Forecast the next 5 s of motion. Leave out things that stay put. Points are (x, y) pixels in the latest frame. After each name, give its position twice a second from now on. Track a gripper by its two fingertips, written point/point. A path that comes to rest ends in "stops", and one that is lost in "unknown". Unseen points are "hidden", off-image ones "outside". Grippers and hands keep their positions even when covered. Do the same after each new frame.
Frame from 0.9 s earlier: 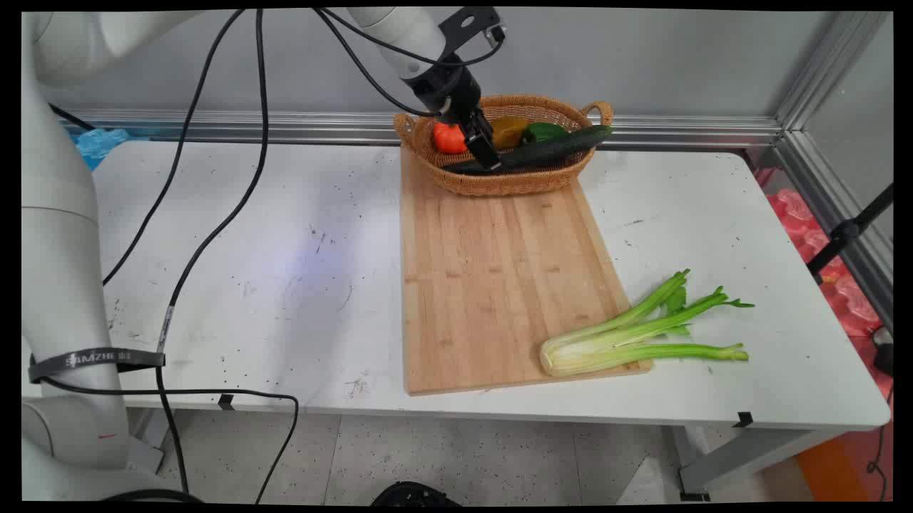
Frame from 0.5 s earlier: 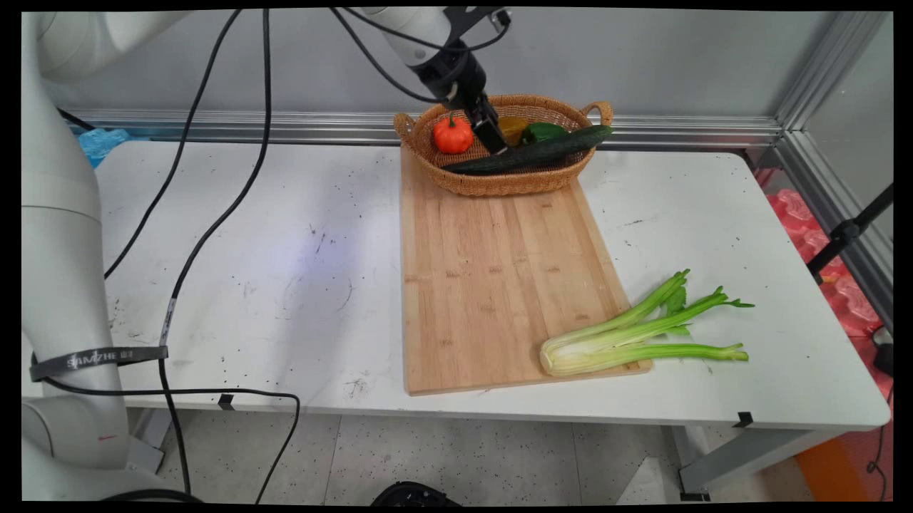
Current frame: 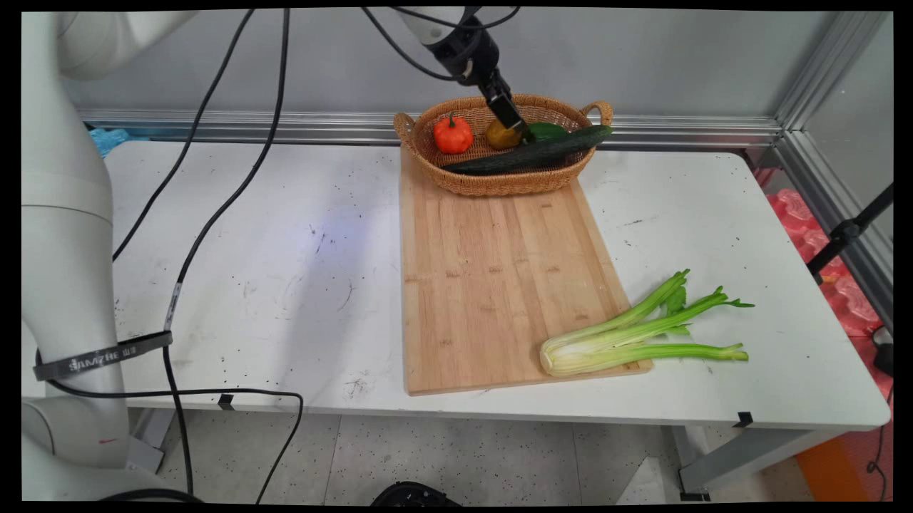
dark green cucumber: (531, 154) (531, 154) (531, 154) (531, 154) (531, 154) (529, 150) (531, 143) (553, 117) (572, 110) (582, 132) (575, 175)
robot gripper: (525, 137)/(514, 125) (528, 122)/(516, 113) (529, 143)/(518, 130) (530, 157)/(519, 142) (526, 167)/(516, 148) (525, 164)/(516, 145) (526, 158)/(518, 139) (549, 132)/(540, 113) (571, 126)/(561, 106) (581, 149)/(571, 128) (578, 192)/(567, 170)

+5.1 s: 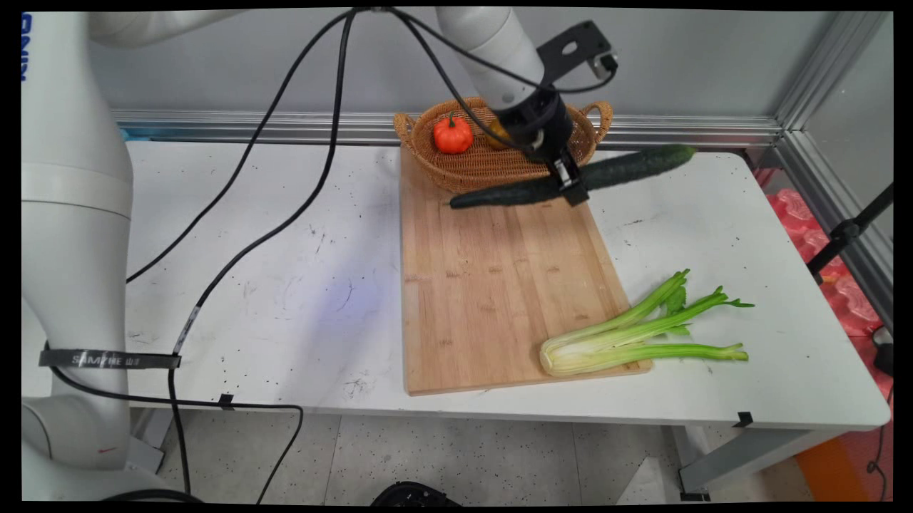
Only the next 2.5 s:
dark green cucumber: (573, 181) (560, 219) (550, 252) (542, 281) (538, 296) (536, 302)
robot gripper: (578, 198)/(566, 175) (566, 240)/(554, 214) (558, 274)/(546, 247) (553, 300)/(541, 273) (551, 315)/(538, 288) (549, 322)/(536, 294)

